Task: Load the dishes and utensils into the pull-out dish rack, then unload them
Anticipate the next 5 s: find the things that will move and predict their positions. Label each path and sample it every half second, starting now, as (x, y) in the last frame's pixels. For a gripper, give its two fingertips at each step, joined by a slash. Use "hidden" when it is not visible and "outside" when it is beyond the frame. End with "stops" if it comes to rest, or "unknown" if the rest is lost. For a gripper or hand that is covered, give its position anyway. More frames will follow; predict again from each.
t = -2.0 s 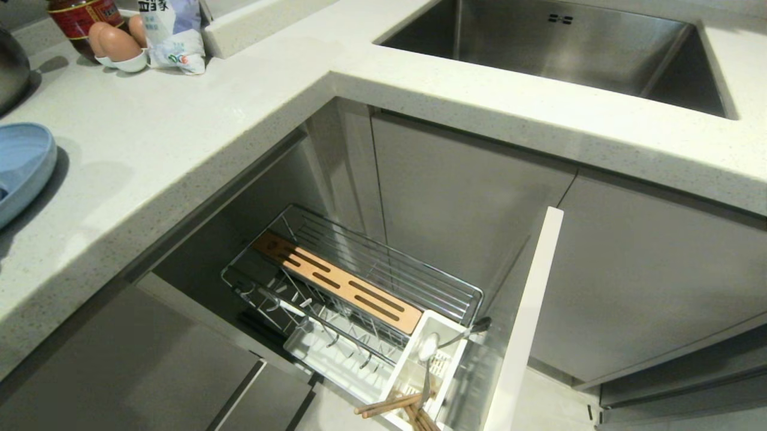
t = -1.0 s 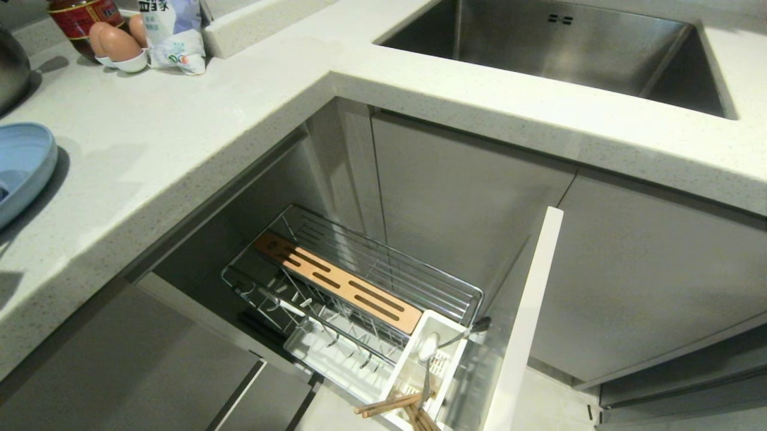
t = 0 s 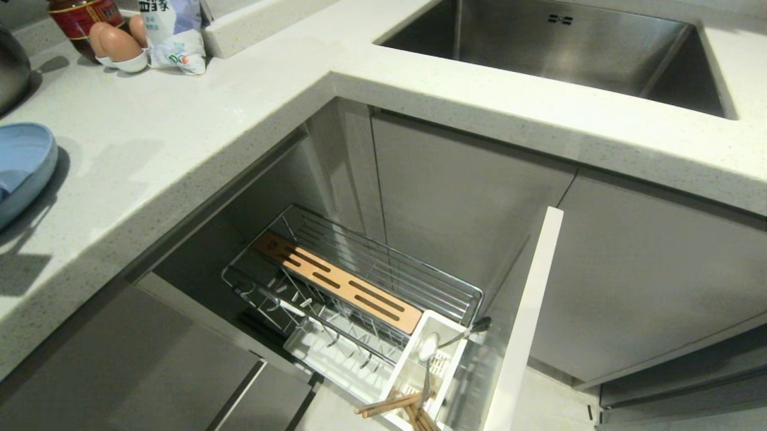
robot's left gripper: outside outside outside outside outside (31, 129)/(33, 130) (146, 122)/(147, 122) (279, 165)/(281, 165) (347, 222)/(348, 223) (362, 302)/(363, 302) (349, 350)/(383, 362)

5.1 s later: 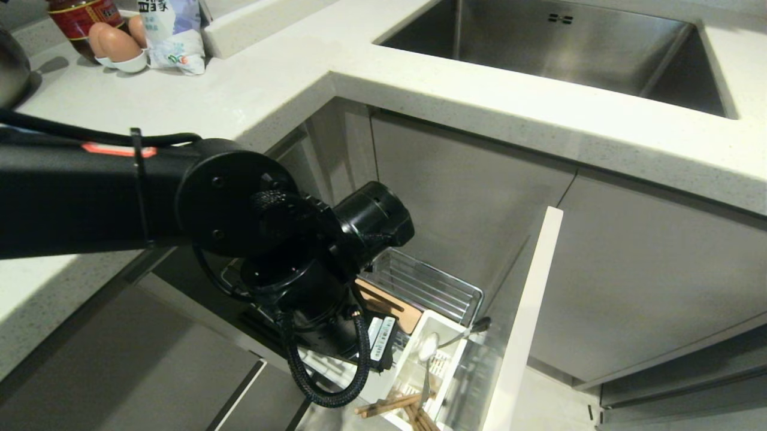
pair of wooden chopsticks: (393, 403) (393, 403) (393, 403) (393, 403) (393, 403) (391, 404) (387, 404) (384, 405) (369, 399) (350, 390) (309, 357)
robot's left gripper: (343, 354)/(384, 369) (329, 390)/(388, 416) (340, 399)/(404, 420) (335, 409)/outside (343, 412)/outside (381, 420)/(383, 420) (383, 421)/(386, 422) (371, 420)/(375, 421) (352, 417)/(356, 418) (328, 413)/(332, 414) (318, 398)/(322, 400)

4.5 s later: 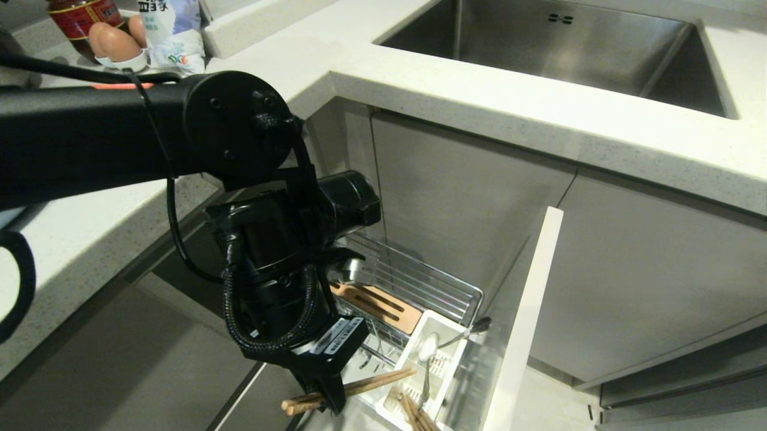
pair of wooden chopsticks: (349, 389) (306, 355) (263, 321) (214, 276) (86, 66) hidden hidden hidden hidden hidden hidden
robot's left gripper: (327, 411)/(331, 412) (317, 398)/(321, 399) (278, 393)/(282, 395) (184, 321)/(186, 324) outside outside outside outside outside outside outside

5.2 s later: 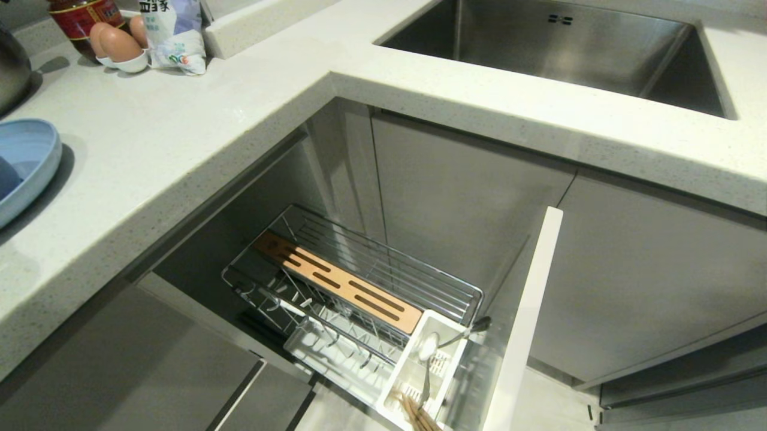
robot's left gripper: outside outside outside outside outside (177, 89)/(178, 88) (333, 246)/(337, 246) (365, 319)/(413, 333) (372, 352)/(435, 381) (371, 360)/(439, 394) (374, 364)/(442, 399)

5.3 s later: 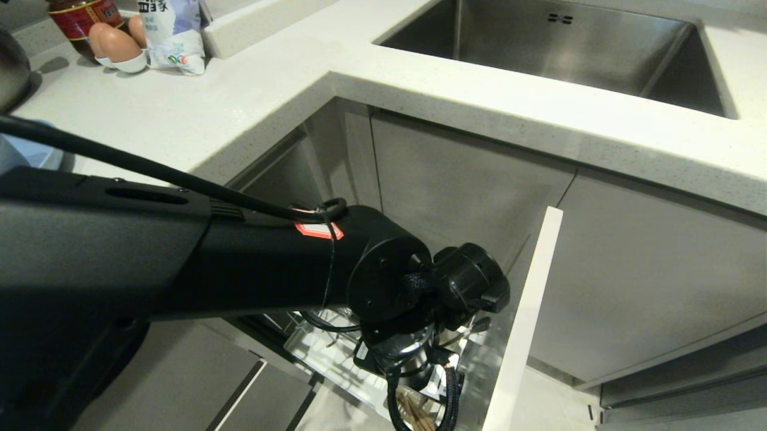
robot's left gripper: (375, 362)/(444, 395) (367, 353)/(435, 385) (364, 356)/(431, 389) (363, 359)/(430, 393) (365, 362)/(432, 397) (383, 371)/(418, 389) (402, 382)/(404, 383) (391, 378)/(394, 379) (362, 364)/(364, 365) (337, 321)/(340, 322) (194, 156)/(197, 155)

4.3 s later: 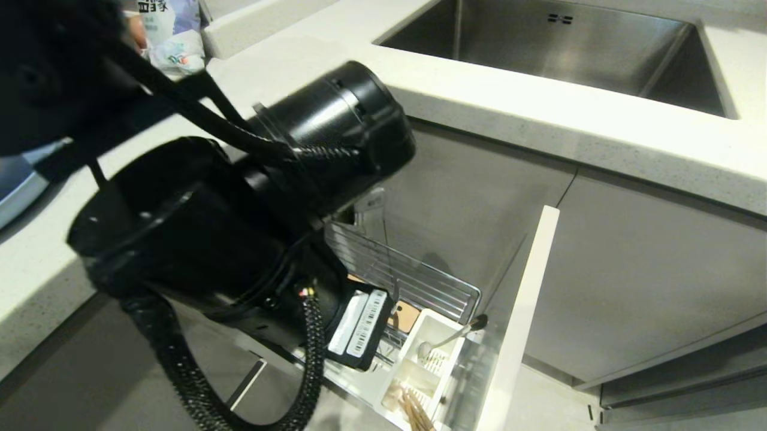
metal spoon: (391, 309) hidden hidden hidden hidden hidden (7, 98) (8, 105) (9, 91) (16, 98) (20, 113)
robot's left gripper: (351, 341)/(354, 342) (254, 223)/(257, 223) (71, 64)/(74, 62) outside outside outside outside outside outside outside outside

